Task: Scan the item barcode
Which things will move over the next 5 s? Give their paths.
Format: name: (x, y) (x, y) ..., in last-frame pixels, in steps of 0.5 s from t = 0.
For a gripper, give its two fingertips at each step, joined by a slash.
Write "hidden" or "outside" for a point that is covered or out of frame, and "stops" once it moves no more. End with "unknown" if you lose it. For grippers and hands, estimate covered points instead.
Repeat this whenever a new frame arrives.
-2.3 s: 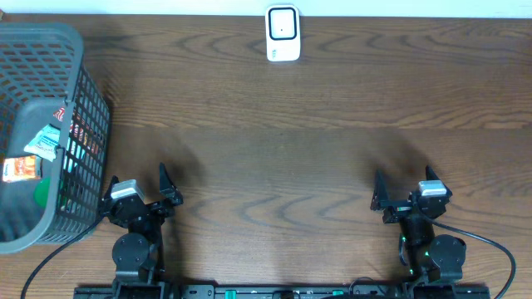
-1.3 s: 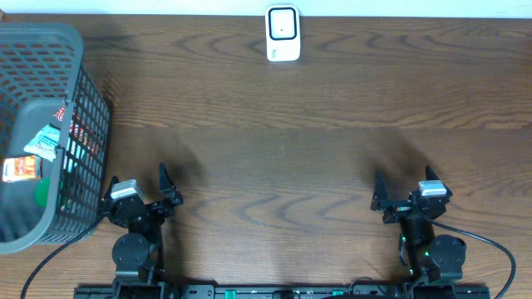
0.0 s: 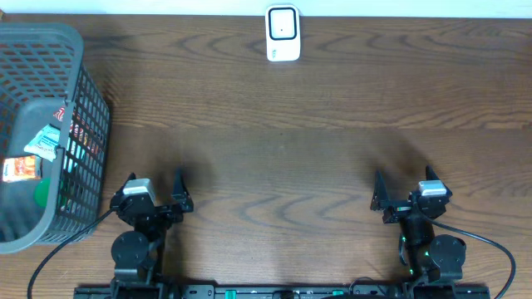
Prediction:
robot's left gripper: (136, 176)/(178, 171) (135, 175)/(180, 173) (137, 176)/(182, 170) (138, 158)/(184, 149) (40, 134)/(86, 95) outside outside/(10, 164) (25, 220)/(42, 178) (38, 216)/(55, 176) (51, 221)/(67, 183) (59, 219)/(72, 193)

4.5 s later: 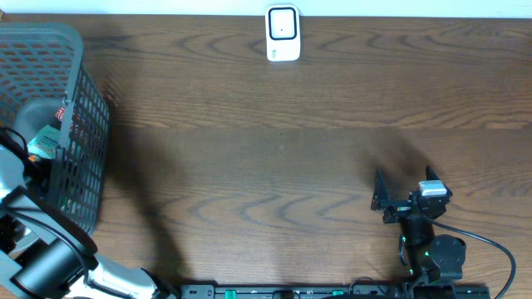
green-lidded jar: (50, 193) hidden (26, 151) (71, 108) (153, 92) (191, 113) (195, 131) (195, 132) (195, 133) (196, 134) (208, 138)
robot's left gripper: (51, 221)/(67, 183) (59, 219)/(72, 193) (28, 194)/(39, 164) (38, 123)/(45, 89) (163, 93)/(183, 70) (179, 121)/(201, 104) (183, 141)/(204, 128) (182, 142)/(204, 129) (182, 141)/(204, 128) (183, 142)/(204, 128) (199, 146)/(222, 135)

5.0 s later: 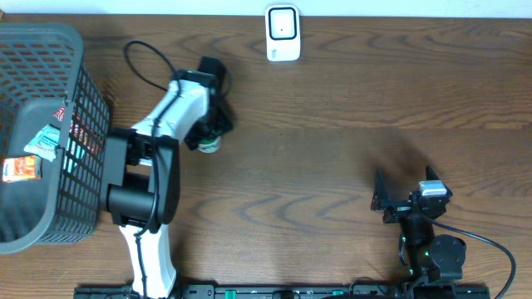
green-lidded jar: (208, 138) (228, 136) (240, 135) stops
robot's left gripper: (199, 146)/(222, 135) (228, 144)/(252, 137) (222, 150)/(256, 139) (204, 126)/(244, 110) (142, 122)/(189, 100) outside/(35, 123) outside (9, 191)/(15, 151) (25, 194)/(31, 158) (27, 186)/(32, 167) outside/(4, 155)

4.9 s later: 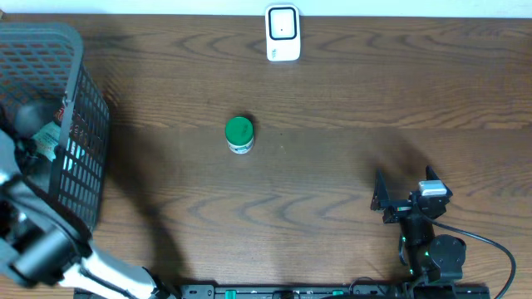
robot's left gripper: (14, 183)/(19, 163) (8, 127)/(13, 100) (228, 108)/(249, 98) (291, 149)/(312, 145) (277, 149)/(315, 147) (145, 41)/(202, 25) outside (7, 149)/(20, 108) (43, 169)/(55, 133) (55, 171)/(64, 138) (65, 161)/(65, 160)

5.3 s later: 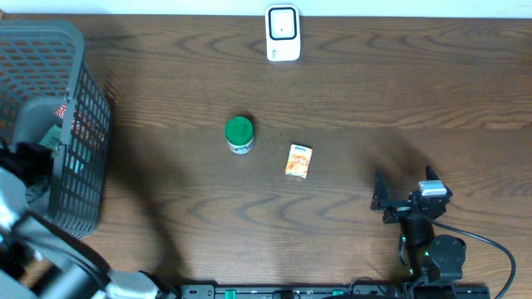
teal wipes packet: (61, 147) (61, 147) (61, 147) (61, 145) (49, 135) (21, 113) (192, 103) (314, 127) (331, 150) stops
robot's left gripper: (49, 160)/(50, 159) (23, 183)/(31, 149) (60, 183)/(73, 149) (64, 160)/(72, 142) (74, 162)/(75, 159) outside (230, 81)/(234, 80) (324, 124)/(328, 125) (329, 141)/(345, 142) (299, 111)/(331, 111) (86, 24)/(133, 3)

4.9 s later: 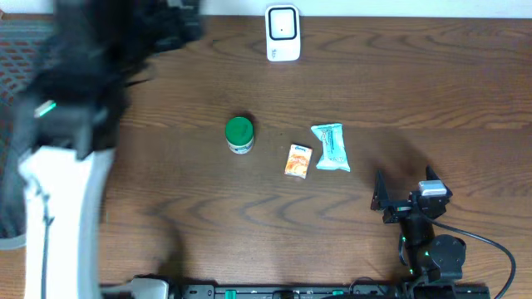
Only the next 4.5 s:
red snack bar: hidden (78, 129) (78, 129) (78, 129) (78, 129) (77, 129) (72, 133) (66, 131) (8, 113) (123, 120)
robot's left gripper: (143, 9)/outside outside/(28, 64) (20, 125)/(52, 92) (46, 140)/(76, 113) (58, 149)/(84, 121) (66, 155)/(89, 127) (72, 144)/(81, 132) (59, 141)/(60, 140) outside (147, 97)/(149, 96)

